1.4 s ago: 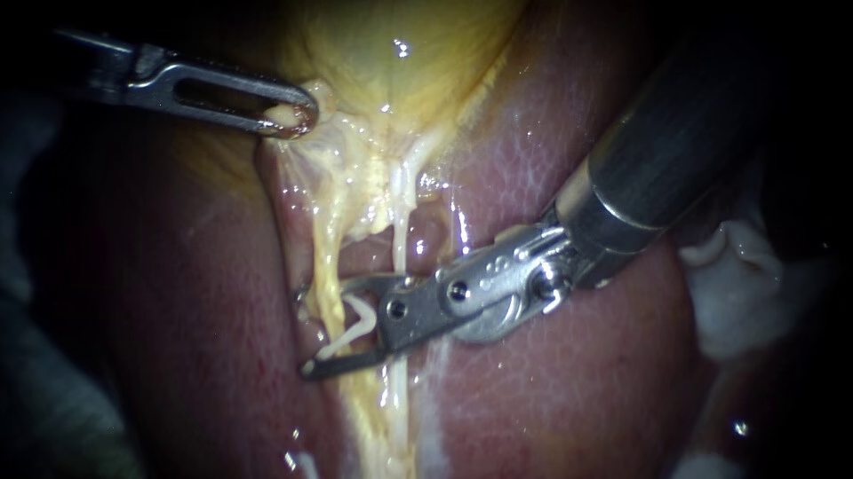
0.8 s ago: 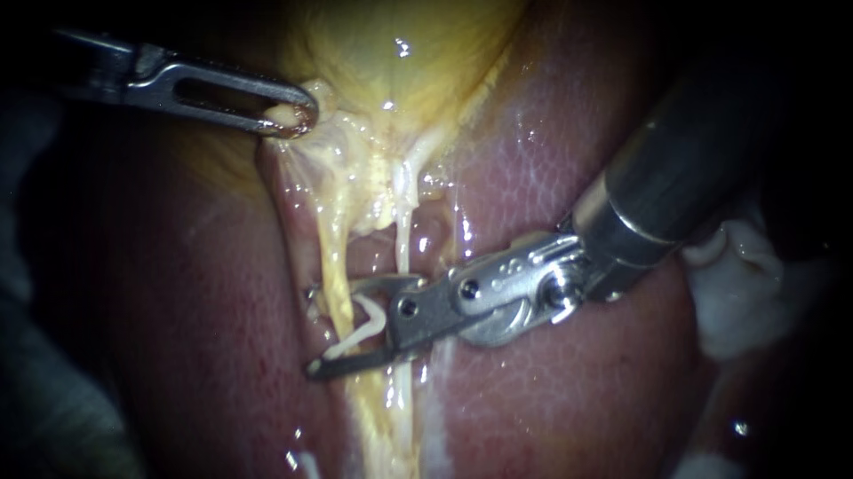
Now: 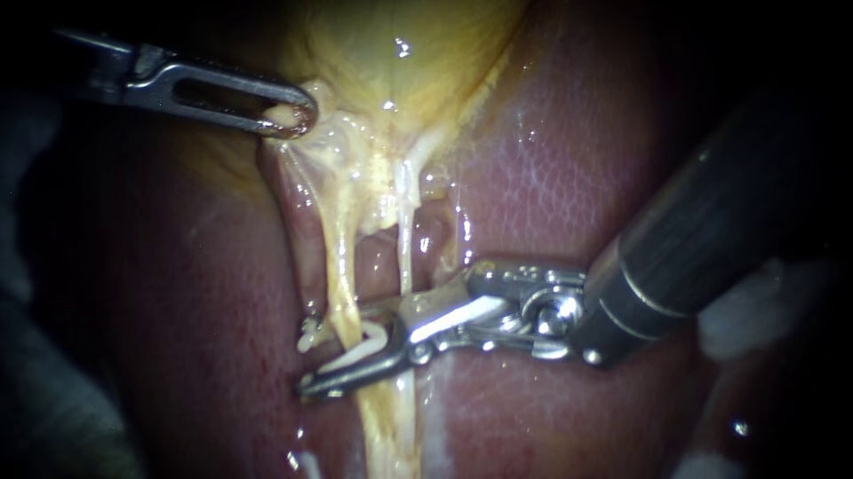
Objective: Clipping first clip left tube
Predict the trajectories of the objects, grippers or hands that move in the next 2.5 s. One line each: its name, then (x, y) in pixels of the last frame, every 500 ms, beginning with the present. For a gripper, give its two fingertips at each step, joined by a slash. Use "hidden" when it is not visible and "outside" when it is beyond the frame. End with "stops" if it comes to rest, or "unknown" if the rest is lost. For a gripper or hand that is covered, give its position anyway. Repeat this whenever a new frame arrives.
white surgical clip: (343, 349) (337, 348) (332, 351) (326, 368) stops
right gripper: (297, 391)/(301, 327) (292, 385)/(296, 329) (288, 385)/(290, 335) (289, 407)/(278, 358) (292, 407)/(278, 360) (290, 400)/(277, 355)

